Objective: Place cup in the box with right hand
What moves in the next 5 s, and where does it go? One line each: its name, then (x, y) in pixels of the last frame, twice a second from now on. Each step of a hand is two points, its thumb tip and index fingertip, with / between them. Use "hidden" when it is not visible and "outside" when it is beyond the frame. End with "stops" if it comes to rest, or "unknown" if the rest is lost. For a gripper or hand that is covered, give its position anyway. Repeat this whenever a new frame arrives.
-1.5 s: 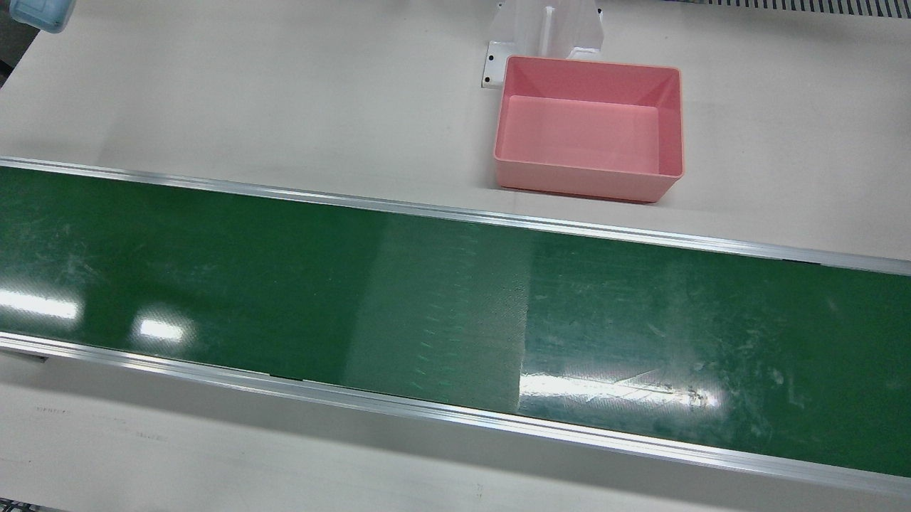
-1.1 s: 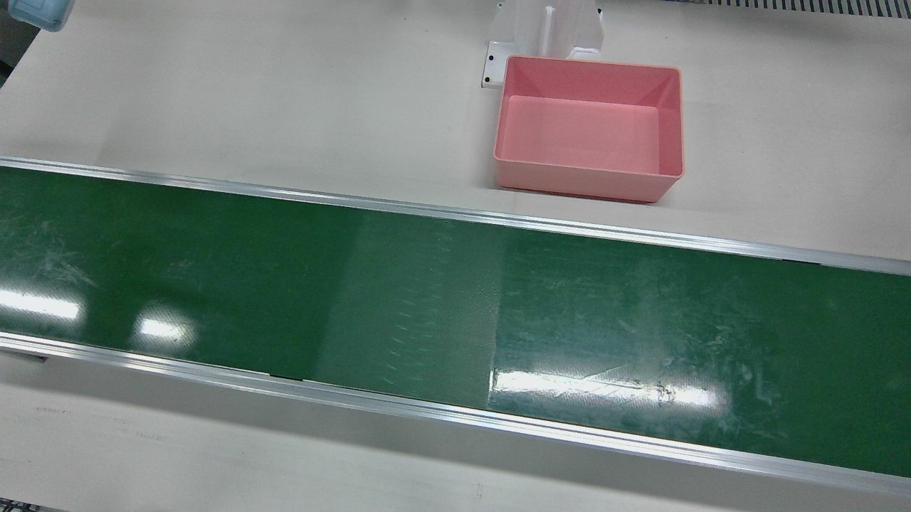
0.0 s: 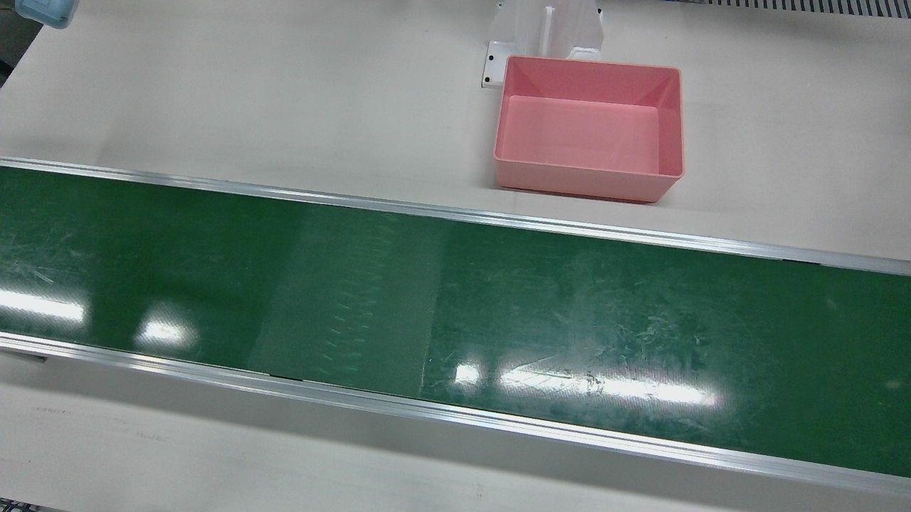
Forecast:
light blue plastic cup: hidden hidden hidden hidden hidden hidden hidden hidden (900, 370) (871, 362) (839, 356)
five-fingered robot hand: outside outside outside outside outside outside (41, 151)/(0, 273) (50, 173)/(0, 296) (57, 196)/(0, 316) (54, 210)/(0, 322) (49, 201)/(0, 314)

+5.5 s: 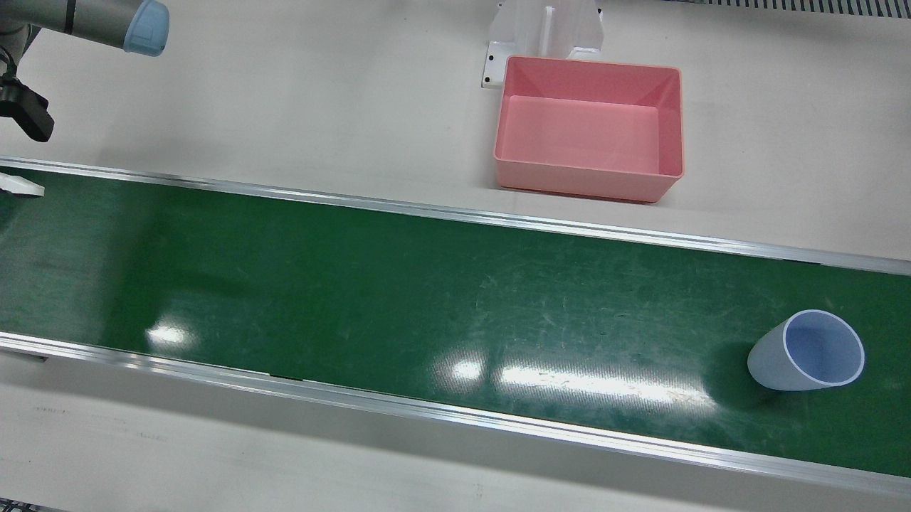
light blue plastic cup: (806, 350) (767, 345) (729, 340) (693, 335) (658, 329) (622, 324) (587, 319) (552, 314) (517, 309) (482, 304) (447, 299)
five-fingered robot hand: (44, 192)/(0, 306) (50, 197)/(0, 311) (54, 200)/(0, 313) (60, 203)/(0, 316) (76, 202)/(6, 321) (97, 199)/(19, 326) (118, 196)/(31, 331) (127, 194)/(38, 333) (129, 192)/(42, 334) (131, 190)/(46, 335) (139, 191)/(57, 336)

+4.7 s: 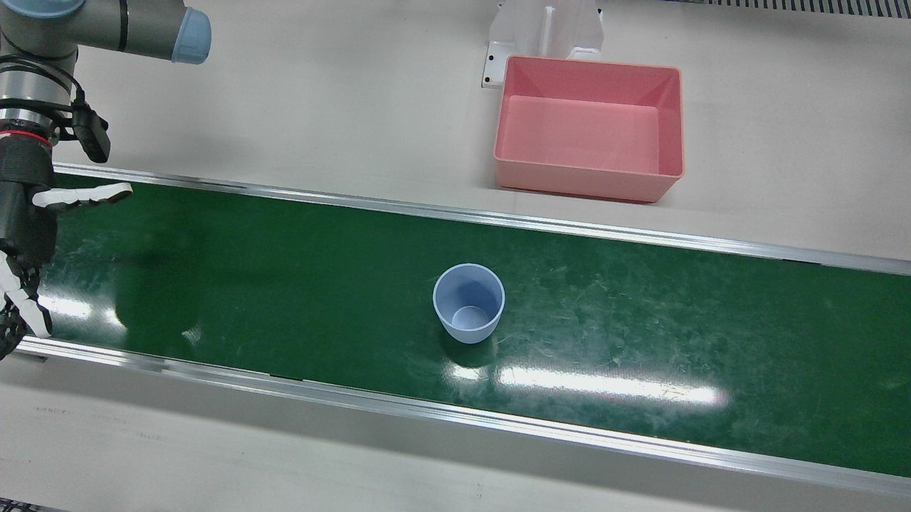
light blue plastic cup: (468, 302) (434, 297) (400, 292) (366, 288) (334, 284) (304, 280) (274, 276) (245, 272) (217, 269) (189, 265) (163, 265)
five-fingered robot hand: (132, 189)/(47, 336) (143, 191)/(63, 336) (154, 194)/(78, 336) (164, 196)/(91, 338) (174, 200)/(106, 338) (183, 205)/(121, 336) (193, 210)/(137, 334) (199, 212)/(144, 334) (203, 215)/(150, 334) (205, 217)/(153, 333) (193, 238)/(155, 328)

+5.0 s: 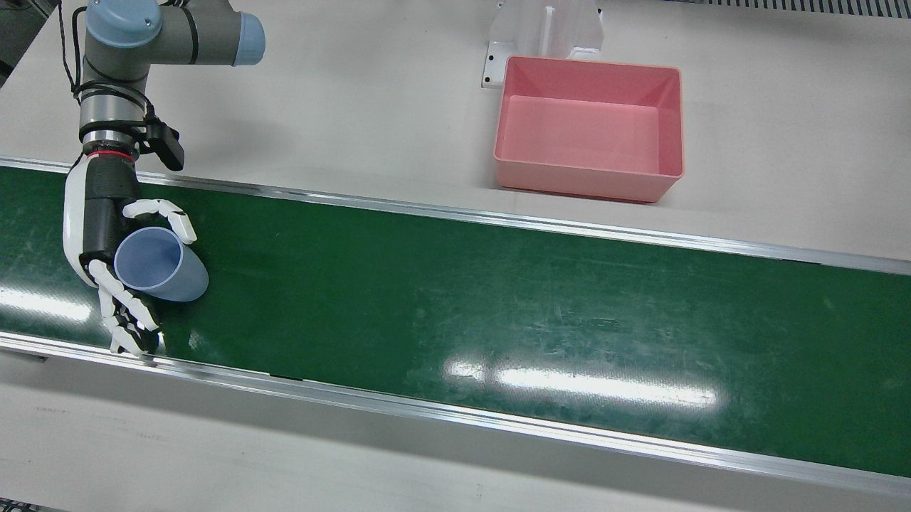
light blue plastic cup: (161, 265) (137, 219) (117, 179) hidden hidden hidden hidden hidden (527, 38) (523, 35) (548, 87)
five-fingered robot hand: (192, 240)/(155, 327) (179, 196)/(151, 278) (183, 150)/(165, 224) (305, 94)/(305, 142) (428, 39)/(445, 60) (514, 0)/(545, 10) (518, 2)/(555, 31) (522, 3)/(565, 53) (522, 3)/(571, 70) (510, 0)/(568, 70) (504, 1)/(567, 74)

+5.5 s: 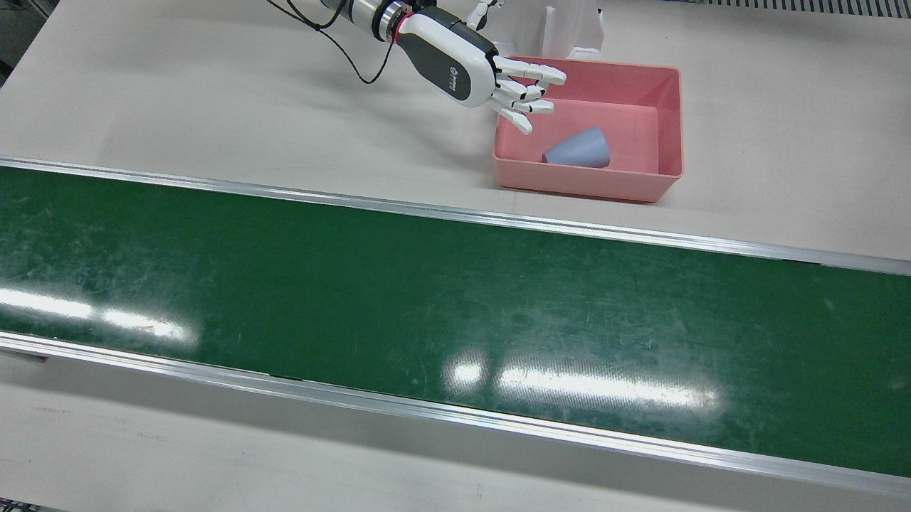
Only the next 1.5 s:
five-fingered robot hand: (498, 1)/(565, 78) (312, 64)/(346, 156) (127, 126)/(127, 235) (18, 162)/(0, 280)

